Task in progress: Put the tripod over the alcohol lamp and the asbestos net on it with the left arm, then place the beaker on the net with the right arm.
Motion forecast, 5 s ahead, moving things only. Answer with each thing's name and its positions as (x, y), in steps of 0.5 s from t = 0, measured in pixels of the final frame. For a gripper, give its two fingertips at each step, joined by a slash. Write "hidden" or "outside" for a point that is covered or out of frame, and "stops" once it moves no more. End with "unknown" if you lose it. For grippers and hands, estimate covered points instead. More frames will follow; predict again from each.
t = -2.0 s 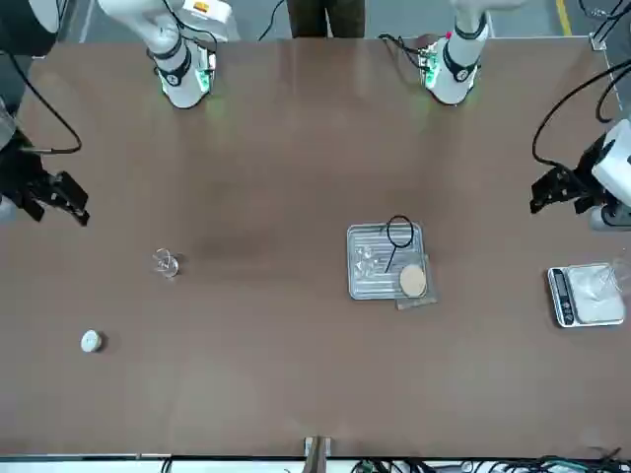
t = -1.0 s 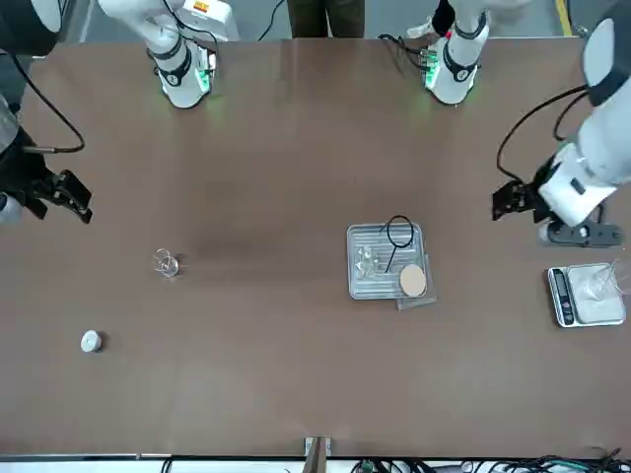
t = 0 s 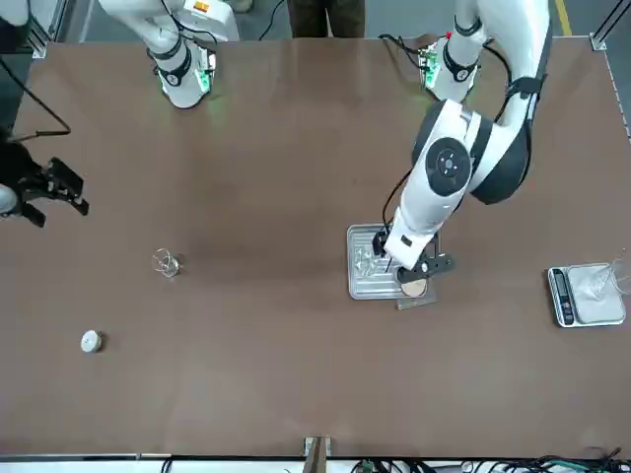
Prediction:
left gripper: (86, 212)/(42, 225) (94, 218)/(60, 241) (102, 224)/(79, 257) (109, 230)/(97, 273) (120, 214)/(110, 254) (137, 224)/(129, 262) (139, 233)/(128, 270) (147, 242)/(136, 278) (151, 247)/(140, 282) (153, 247)/(143, 283) (157, 249)/(146, 284)
right gripper: (377, 254)/(410, 255) (369, 256)/(401, 256) (361, 257)/(392, 256) (353, 258)/(383, 256) (352, 261)/(382, 258) (352, 262)/(382, 258) (353, 263)/(381, 259) (355, 263)/(378, 259) stops

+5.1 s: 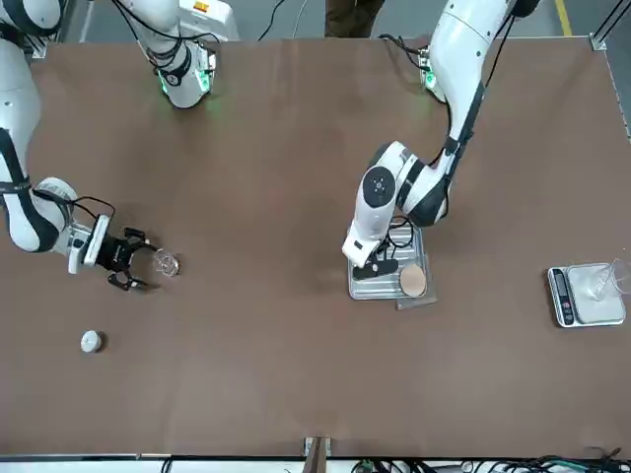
glass alcohol lamp: (366, 261) (366, 261) (367, 258) (330, 246) (304, 244) (297, 250) (294, 252) stops
left gripper: (158, 249)/(147, 284) (160, 249)/(149, 284) (161, 248)/(151, 283) (163, 248)/(153, 283) (165, 249)/(156, 284) (166, 250)/(159, 285) stops
right gripper: (357, 262)/(375, 258) (358, 262)/(375, 258) (359, 259)/(376, 255) (322, 246)/(339, 241) (295, 244)/(312, 239) (288, 250)/(305, 245) (283, 251)/(305, 246) (279, 251)/(308, 245) (331, 248)/(357, 241) (383, 244)/(406, 236) (402, 224)/(421, 217)

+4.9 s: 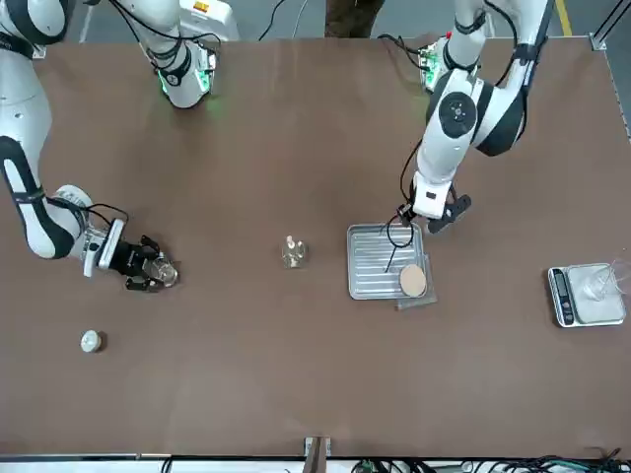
black wire tripod: (399, 241) (399, 241) (399, 241) (399, 241) (397, 241) (388, 238) (372, 242) (355, 245) (312, 241) (293, 235) (294, 244)
small glass beaker: (163, 272) (163, 272) (162, 273) (159, 278) (157, 279) stops
left gripper: (167, 257)/(164, 284) (167, 257)/(164, 284) (166, 258)/(163, 286) (161, 263)/(158, 290) (160, 264)/(157, 292) stops
right gripper: (403, 225)/(423, 217) (398, 222)/(415, 216) (398, 223)/(412, 218) (401, 223)/(410, 219) (402, 223)/(407, 221) (397, 223)/(402, 220) (380, 227)/(385, 224) (364, 231)/(369, 228) (317, 229)/(322, 226) (297, 219)/(302, 216) (299, 232)/(304, 229)

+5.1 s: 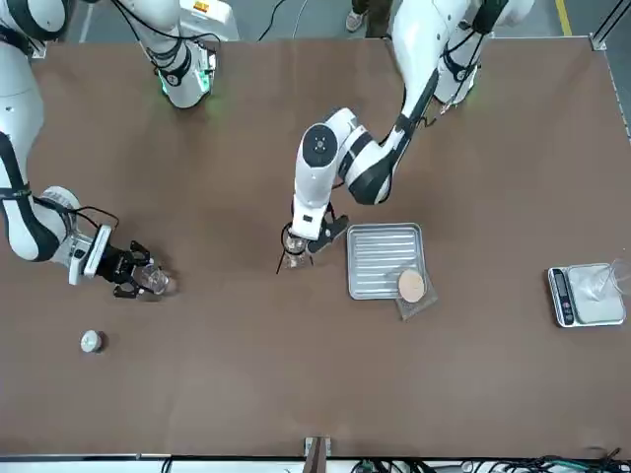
right gripper: (300, 235)/(305, 232) (297, 236)/(302, 233) (295, 236)/(300, 233) (296, 236)/(301, 234) (297, 237)/(302, 235) (296, 238)/(303, 235) (293, 239)/(306, 234) (292, 239)/(308, 234) (291, 237)/(309, 232) (304, 244)/(322, 238) (360, 278)/(370, 268)

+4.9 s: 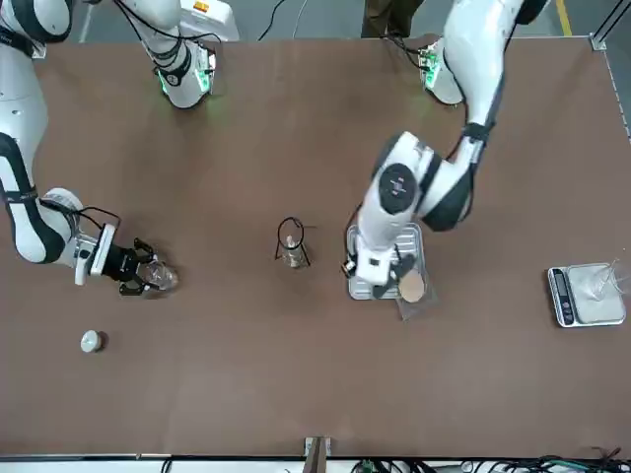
right gripper: (346, 274)/(357, 264) (418, 293)/(424, 283) (449, 299)/(450, 291) (449, 294)/(449, 286) (446, 295)/(446, 286) (440, 295)/(440, 287) (435, 301)/(435, 293) (432, 304)/(432, 296) (431, 305)/(431, 298) (429, 304)/(429, 297) (426, 301)/(426, 296)

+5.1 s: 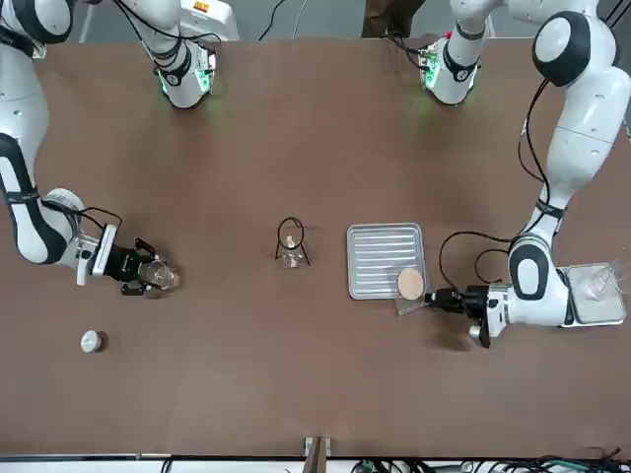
asbestos wire net: (410, 285) (410, 284) (414, 284) (409, 282) (386, 276) (348, 269) (316, 261) (296, 251) (291, 239) (291, 232) (292, 227)
right gripper: (425, 301)/(425, 296) (425, 299)/(425, 296) (430, 297)/(430, 294) (426, 295)/(426, 292) (404, 290)/(404, 287) (366, 283)/(366, 280) (334, 275)/(334, 272) (313, 264)/(313, 261) (307, 252)/(307, 249) (306, 245)/(306, 242) (306, 240)/(306, 237)

